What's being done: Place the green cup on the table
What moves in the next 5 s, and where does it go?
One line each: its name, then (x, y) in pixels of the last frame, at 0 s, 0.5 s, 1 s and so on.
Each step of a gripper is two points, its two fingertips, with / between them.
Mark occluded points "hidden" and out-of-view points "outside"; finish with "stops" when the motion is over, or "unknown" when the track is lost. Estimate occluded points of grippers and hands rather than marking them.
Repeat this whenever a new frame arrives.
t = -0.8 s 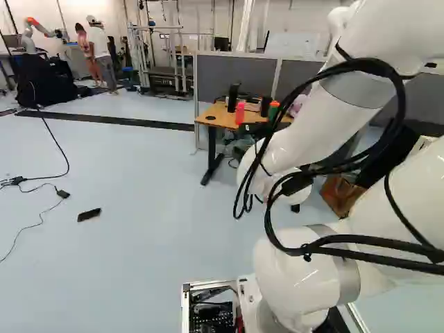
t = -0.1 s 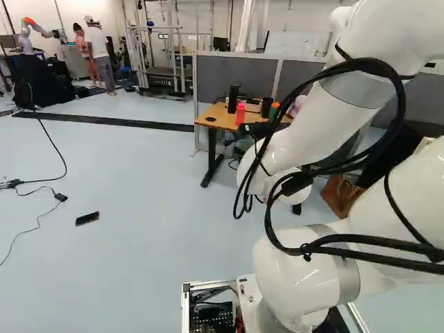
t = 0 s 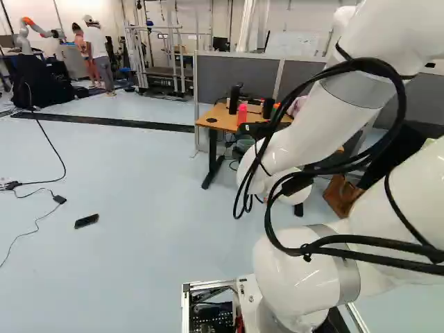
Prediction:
robot gripper: (235, 144)/(255, 146) (235, 144)/(255, 146) (235, 144)/(255, 146) (235, 144)/(255, 146) (235, 142)/(255, 143) (237, 133)/(256, 135) (239, 125)/(256, 127) (243, 124)/(259, 126) (246, 125)/(263, 127) (250, 126)/(266, 128) (252, 129)/(268, 131)

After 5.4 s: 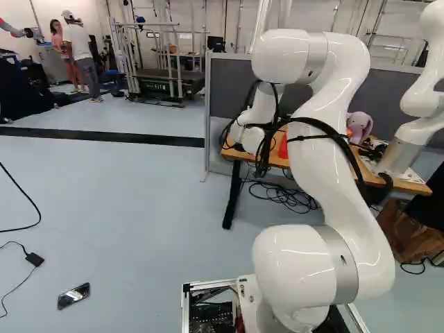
robot gripper: (254, 132)/(269, 134) (249, 131)/(274, 135) (248, 129)/(273, 133) (245, 130)/(271, 133) (241, 131)/(268, 134) (237, 132)/(265, 136) (234, 134)/(263, 138) (232, 135)/(262, 139) (232, 137)/(262, 140) (232, 138)/(262, 142) (231, 141)/(262, 144)

